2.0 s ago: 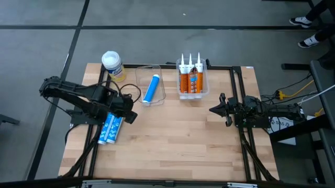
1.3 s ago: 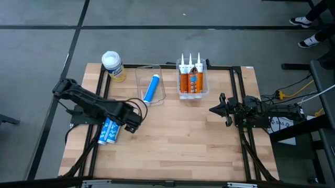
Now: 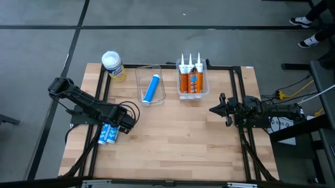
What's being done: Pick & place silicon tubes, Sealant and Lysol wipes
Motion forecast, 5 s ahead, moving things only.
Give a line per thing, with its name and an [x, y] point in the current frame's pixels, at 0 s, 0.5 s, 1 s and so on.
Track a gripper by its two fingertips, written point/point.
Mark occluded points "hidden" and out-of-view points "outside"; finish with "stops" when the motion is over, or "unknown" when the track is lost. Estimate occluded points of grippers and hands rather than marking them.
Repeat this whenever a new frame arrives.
robot's left gripper: [113, 124]/[120, 128] [114, 122]/[121, 127] [116, 124]/[124, 128] [117, 126]/[125, 130] [120, 126]/[120, 135] [115, 124]/[114, 133] [113, 124]/[119, 130] [111, 126]/[119, 130] [112, 128]/[119, 132] [115, 131]/[122, 134] [116, 132]/[122, 134]

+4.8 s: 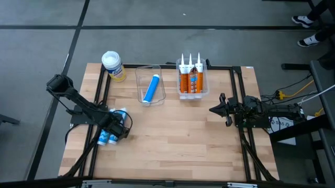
blue silicone tube: [118, 126] [121, 127] [125, 126] [130, 123] [140, 115] [140, 103] [141, 91] [139, 90] [132, 95] [116, 104] [102, 111]
robot's left gripper: [115, 131]/[122, 134] [117, 134]/[123, 136] [124, 131]/[129, 132] [129, 129]/[134, 129] [143, 121]/[145, 122] [151, 107]/[150, 108] [150, 95]/[147, 100] [149, 96]/[143, 104] [145, 95]/[141, 107] [134, 107]/[126, 118] [120, 115]/[111, 125]

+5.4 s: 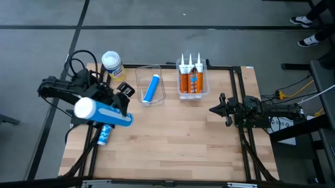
blue silicone tube: [104, 112] [152, 87] [158, 85] [163, 84] [165, 84] [165, 87] [166, 91] [166, 96] [165, 97] [164, 96] [161, 90]
robot's left gripper: [122, 115]/[113, 125] [159, 94]/[153, 102] [167, 83]/[165, 90] [167, 86]/[166, 92] [167, 89]/[166, 96] [167, 92]/[166, 99] [167, 95]/[166, 102] [166, 100]/[165, 106] [164, 101]/[164, 107] [163, 100]/[163, 105] [159, 95]/[161, 99]
robot's right gripper: [210, 110]/[210, 110] [210, 110]/[210, 110] [210, 110]/[210, 110] [210, 110]/[210, 110] [210, 110]/[210, 110] [213, 107]/[213, 106] [221, 100]/[221, 100] [218, 91]/[218, 91] [207, 84]/[207, 84] [197, 81]/[197, 81] [195, 85]/[195, 85]

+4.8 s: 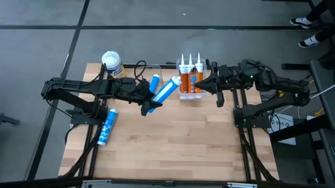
blue silicone tube: [164, 95] [157, 83] [154, 82] [150, 80] [148, 82] [147, 83] [146, 84] [144, 86] stops
robot's left gripper: [161, 98]/[162, 104] [157, 88]/[160, 90] [153, 86]/[157, 88] [149, 84]/[154, 86] [149, 86]/[155, 86] [144, 90]/[150, 91] [143, 87]/[149, 89] stops
robot's right gripper: [195, 85]/[195, 85] [195, 86]/[195, 85] [195, 85]/[195, 85] [199, 78]/[199, 77] [198, 80]/[198, 79] stops

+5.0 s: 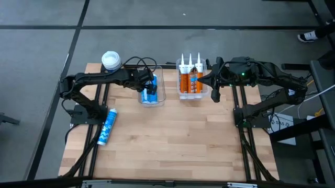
robot's left gripper: [143, 88]/[151, 90] [143, 87]/[151, 89] [129, 105]/[137, 110] [119, 112]/[126, 118] [113, 115]/[122, 122] [108, 117]/[117, 124] [107, 119]/[115, 125] [107, 118]/[116, 124] [107, 119]/[116, 125] [114, 123]/[123, 127] [121, 125]/[131, 128]

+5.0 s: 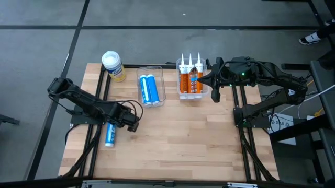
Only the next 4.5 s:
blue silicone tube: [111, 128] [110, 128] [110, 128] [108, 128] [107, 128] [107, 128] [109, 129] [118, 134] [127, 139] [135, 138]
robot's left gripper: [121, 125]/[131, 128] [113, 121]/[123, 125] [106, 127]/[117, 130] [106, 131]/[116, 134] [102, 135]/[112, 138] [100, 134]/[109, 138] [101, 136]/[110, 139] [104, 139]/[111, 142] [118, 144]/[125, 148] [129, 142]/[134, 148]

